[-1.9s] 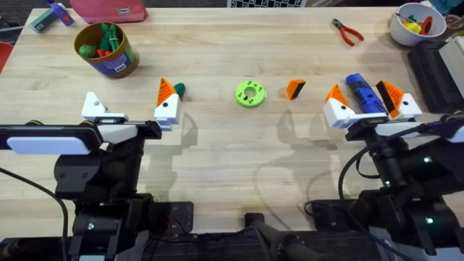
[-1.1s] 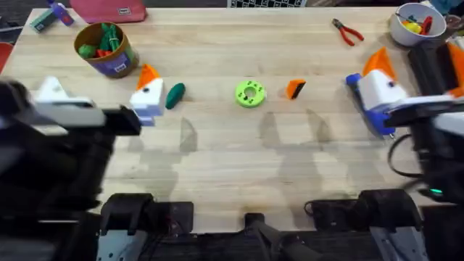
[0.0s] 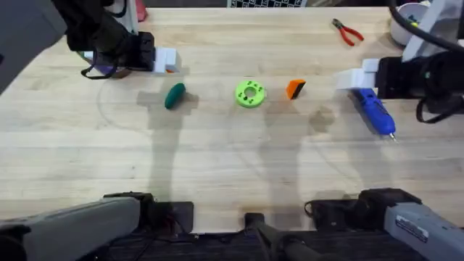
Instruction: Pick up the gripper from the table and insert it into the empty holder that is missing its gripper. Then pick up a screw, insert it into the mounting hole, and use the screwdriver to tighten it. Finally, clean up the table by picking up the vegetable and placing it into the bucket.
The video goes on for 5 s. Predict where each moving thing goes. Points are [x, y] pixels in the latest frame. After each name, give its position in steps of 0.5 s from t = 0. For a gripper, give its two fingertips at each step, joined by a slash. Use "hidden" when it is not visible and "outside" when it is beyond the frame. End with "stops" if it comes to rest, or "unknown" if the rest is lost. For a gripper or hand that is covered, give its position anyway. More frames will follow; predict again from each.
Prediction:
left gripper: [107, 64]/[172, 71] [125, 62]/[178, 84] [145, 75]/[188, 102] [153, 80]/[178, 97] [149, 72]/[175, 89] [119, 32]/[163, 53] [90, 52]/[156, 66] [63, 82]/[153, 89] [44, 84]/[151, 96] [35, 86]/[152, 101] [63, 84]/[165, 96]

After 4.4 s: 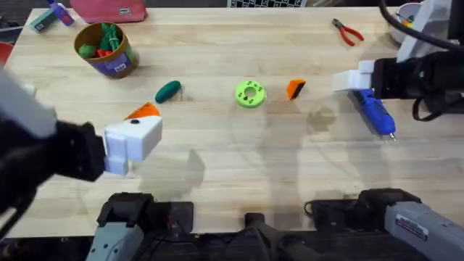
left gripper: [29, 86]/[149, 102] [58, 85]/[162, 97] [86, 83]/[175, 92] [115, 81]/[188, 86] [167, 93]/[225, 128] [172, 95]/[228, 133] [177, 98]/[230, 138] [181, 100]/[232, 143] stops
right gripper: [339, 86]/[384, 84] [339, 86]/[384, 84] [339, 86]/[384, 84] [339, 86]/[384, 84] [339, 86]/[384, 84] [339, 86]/[384, 84] [339, 86]/[384, 84] [339, 86]/[384, 84] [336, 88]/[381, 85] [318, 93]/[361, 85] [291, 82]/[331, 70]

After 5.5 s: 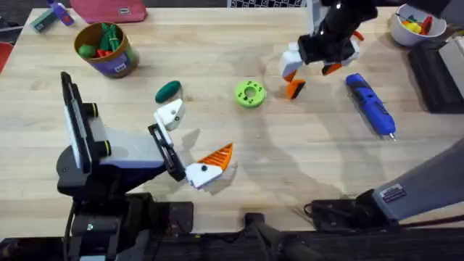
orange gripper finger with black pad: [295, 89] [295, 89] [295, 89] [297, 88] [297, 77] [277, 42] [249, 48] [234, 71] [227, 91] [218, 108] [203, 111]
right gripper: [286, 80]/[323, 74] [281, 88]/[315, 83] [283, 88]/[310, 83] [290, 85]/[306, 84] [294, 73]/[301, 76] [278, 41]/[285, 48] [256, 49]/[262, 57] [243, 69]/[250, 78] [236, 86]/[243, 95] [228, 100]/[234, 109] [212, 102]/[218, 111]

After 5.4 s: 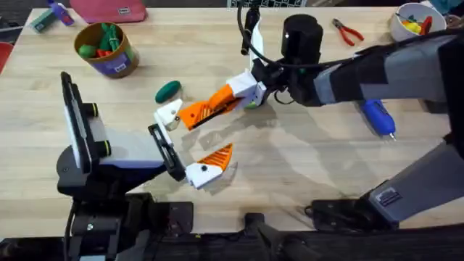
orange gripper finger with black pad: [196, 115] [195, 116] [194, 117] [187, 112] [182, 112] [180, 111] [180, 111] [182, 112] stops
left gripper: [181, 100]/[232, 143] [181, 100]/[232, 143] [181, 100]/[232, 143] [179, 99]/[231, 141] [178, 98]/[231, 141] [175, 96]/[229, 138] [175, 96]/[229, 138] [178, 98]/[230, 140] [201, 103]/[231, 141] [208, 106]/[231, 142] [208, 106]/[231, 142]
right gripper: [207, 104]/[212, 113] [204, 106]/[210, 114] [203, 107]/[210, 115] [196, 101]/[203, 110] [190, 99]/[196, 109] [184, 99]/[191, 109] [184, 99]/[191, 109] [181, 97]/[193, 106] [180, 90]/[194, 103] [226, 77]/[247, 93] [245, 74]/[269, 81]

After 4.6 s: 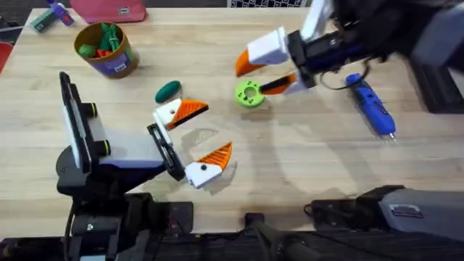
right gripper: [237, 75]/[260, 91] [247, 74]/[271, 78] [247, 90]/[265, 82] [244, 104]/[256, 90] [242, 104]/[254, 91] [240, 104]/[252, 92] [240, 102]/[251, 93] [240, 103]/[250, 94] [242, 101]/[248, 95] [244, 97]/[247, 94] [245, 91]/[249, 87]

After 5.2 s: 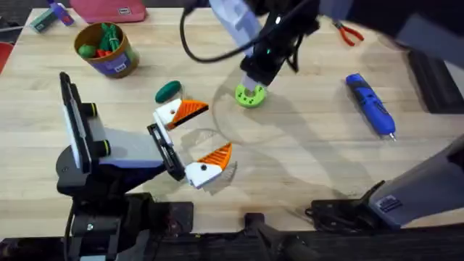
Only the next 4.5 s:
right gripper: [246, 88]/[250, 84] [229, 71]/[233, 67] [201, 106]/[204, 102] [186, 109]/[190, 104] [177, 111]/[180, 107] [175, 114]/[178, 110] [174, 117]/[176, 112] stops

